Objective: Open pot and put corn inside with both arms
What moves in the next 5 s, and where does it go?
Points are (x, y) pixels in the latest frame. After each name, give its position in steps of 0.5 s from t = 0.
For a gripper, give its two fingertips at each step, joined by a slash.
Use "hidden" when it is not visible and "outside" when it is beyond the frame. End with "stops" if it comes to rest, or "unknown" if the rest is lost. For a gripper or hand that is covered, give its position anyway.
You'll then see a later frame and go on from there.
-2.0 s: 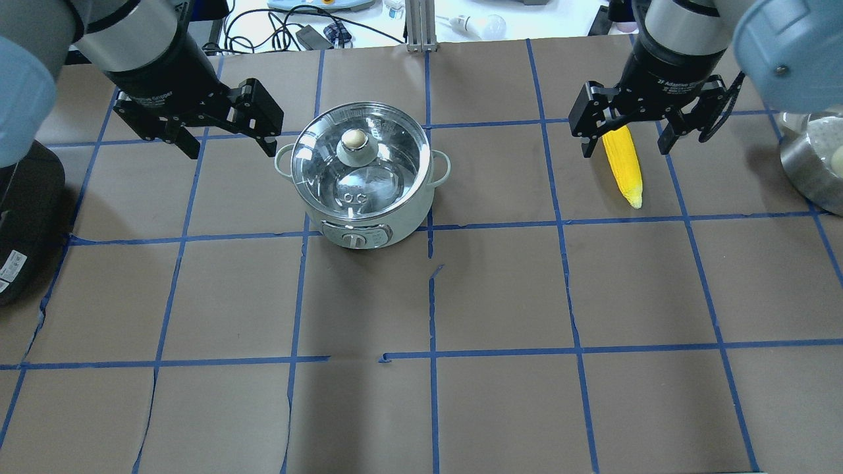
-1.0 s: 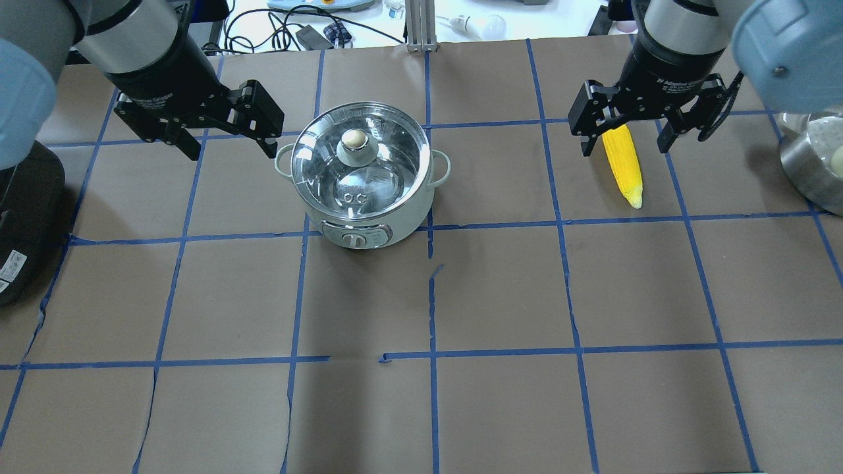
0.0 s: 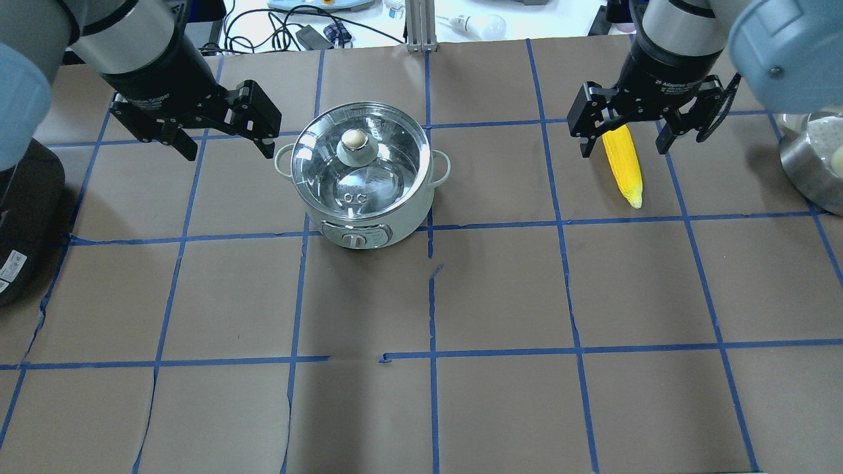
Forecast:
yellow corn cob: (623, 163) (623, 163) (623, 163) (623, 163) (623, 163) (623, 163) (623, 163) (623, 163) (623, 163) (623, 163) (632, 149)
robot's left gripper: (199, 155)/(269, 152) (198, 156)/(268, 153) (197, 156)/(268, 153) (197, 156)/(268, 153) (196, 156)/(266, 153) (193, 156)/(264, 153) (193, 156)/(264, 153) (196, 160)/(266, 156) (209, 163)/(276, 158) (276, 136)/(332, 132) (323, 134)/(374, 132)
robot's right gripper: (587, 152)/(656, 150) (589, 153)/(659, 149) (592, 153)/(661, 149) (590, 152)/(659, 148) (594, 132)/(661, 130) (598, 126)/(658, 124) (612, 132)/(665, 128) (608, 149)/(655, 145) (605, 162)/(649, 160) (605, 167)/(641, 165) (620, 155)/(637, 154)

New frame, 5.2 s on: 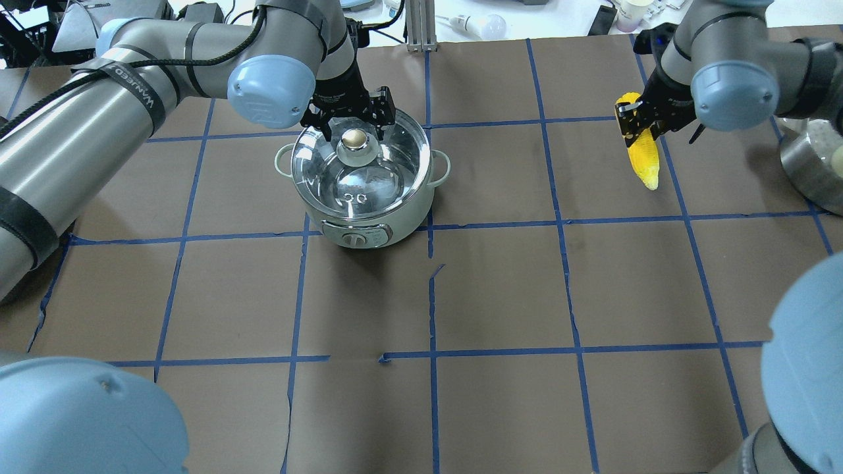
glass pot lid: (361, 159) (359, 160) (357, 149) (318, 139) (234, 133) (196, 167) (174, 211) (180, 224) stops
yellow corn cob: (639, 140) (657, 119) (637, 116) (595, 117) (535, 119) (458, 132) (381, 147) (371, 164) (371, 171) stops
robot's left gripper: (330, 137)/(379, 135) (341, 141)/(368, 141) (341, 138)/(367, 137) (313, 103)/(340, 102) (214, 106)/(241, 106) (172, 144)/(196, 145) (160, 195)/(183, 194) (165, 209)/(188, 208) (159, 207)/(192, 205) (150, 179)/(198, 179) (175, 143)/(233, 142)
robot's right gripper: (629, 144)/(646, 143) (647, 123)/(667, 122) (619, 119)/(640, 118) (604, 114)/(624, 113) (534, 114)/(554, 114) (425, 119)/(444, 120) (374, 140)/(391, 139) (360, 149)/(382, 148) (346, 143)/(396, 141) (378, 115)/(432, 111) (483, 83)/(543, 78)

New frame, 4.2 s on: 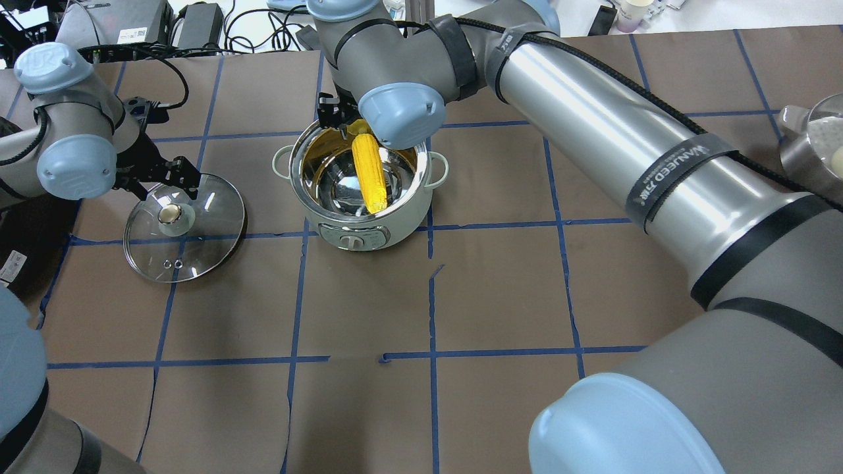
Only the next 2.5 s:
robot's left gripper: (149, 197)/(195, 195) (158, 158)/(211, 158) (192, 140)/(255, 138) (204, 156)/(275, 155) (201, 155)/(272, 154) (197, 153)/(269, 151)
robot's right gripper: (351, 134)/(403, 131) (423, 92)/(481, 88) (535, 90)/(597, 84) (580, 128)/(649, 122) (585, 128)/(657, 122) (585, 131)/(657, 125)

